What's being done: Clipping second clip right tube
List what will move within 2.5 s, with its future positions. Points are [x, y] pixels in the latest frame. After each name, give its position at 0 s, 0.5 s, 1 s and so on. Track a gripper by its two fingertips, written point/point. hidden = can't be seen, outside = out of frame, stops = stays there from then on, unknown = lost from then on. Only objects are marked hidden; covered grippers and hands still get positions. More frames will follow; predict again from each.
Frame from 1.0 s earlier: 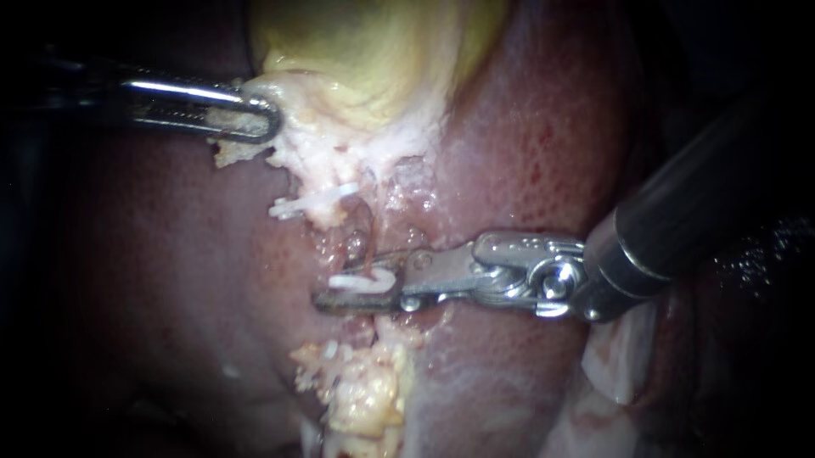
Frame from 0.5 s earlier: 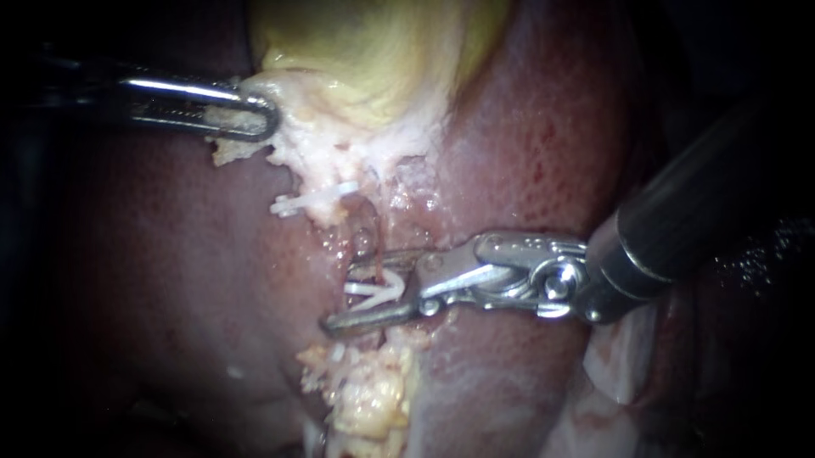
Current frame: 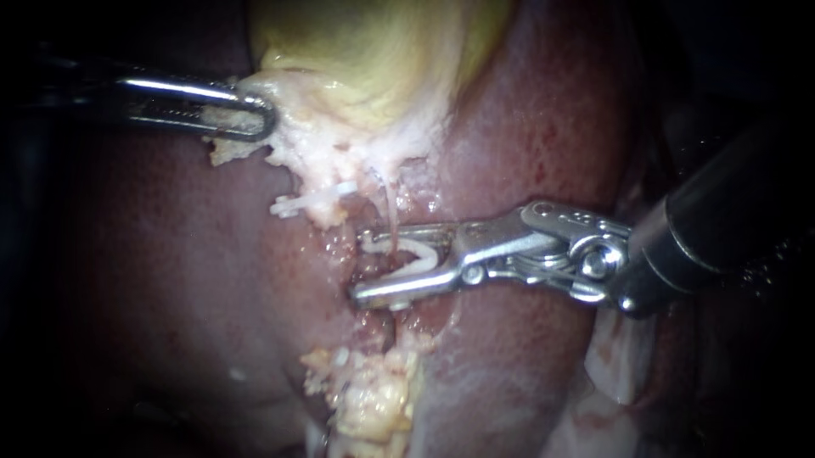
white surgical clip: [400, 262] [395, 282] [385, 294] [383, 303] [382, 311] [381, 317]
thin pink tissue tube: [393, 252] [388, 257] [386, 261] [388, 264] [391, 268] [392, 270]
right gripper: [354, 296]/[363, 235] [349, 318]/[352, 261] [338, 327]/[342, 276] [336, 327]/[339, 289] [334, 327]/[336, 303] [332, 327]/[335, 310]

